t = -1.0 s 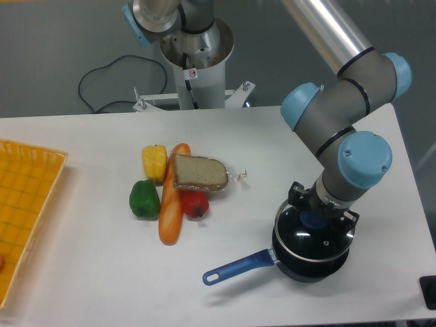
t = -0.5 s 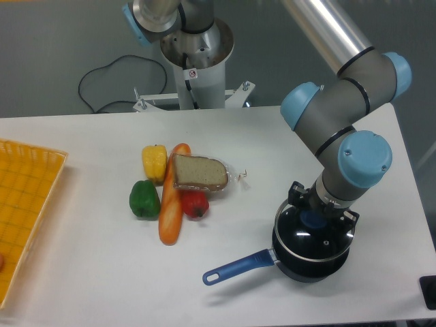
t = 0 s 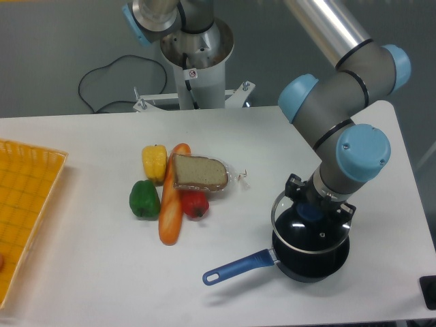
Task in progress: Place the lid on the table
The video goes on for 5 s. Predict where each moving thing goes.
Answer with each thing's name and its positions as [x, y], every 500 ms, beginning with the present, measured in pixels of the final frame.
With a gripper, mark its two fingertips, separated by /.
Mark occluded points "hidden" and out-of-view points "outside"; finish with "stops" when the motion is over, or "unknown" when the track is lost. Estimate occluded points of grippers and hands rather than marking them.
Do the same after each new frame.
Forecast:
glass lid with blue knob: [311, 222] [301, 203] [298, 185] [303, 168] [309, 163] [313, 159] [312, 161] [311, 163] [309, 164] stops
gripper: [320, 218]/[296, 205] [309, 202]/[286, 188] [304, 181]/[283, 167] [312, 167]/[293, 152] [316, 160]/[298, 145] [323, 159]/[304, 145] [322, 163]/[305, 148] [319, 164]/[302, 150] [317, 165]/[300, 150] stops

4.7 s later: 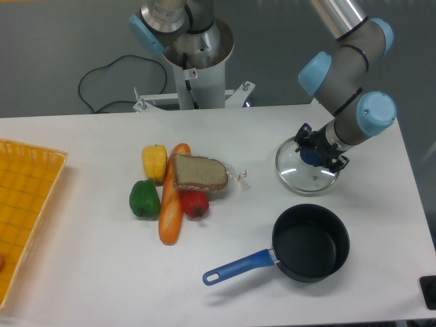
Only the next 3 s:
gripper: [315, 164]/[298, 150] [314, 165]/[298, 151] [313, 166]/[297, 151] [314, 166]/[296, 151] [316, 167]/[296, 150] [325, 169]/[299, 148] [342, 167]/[313, 146]

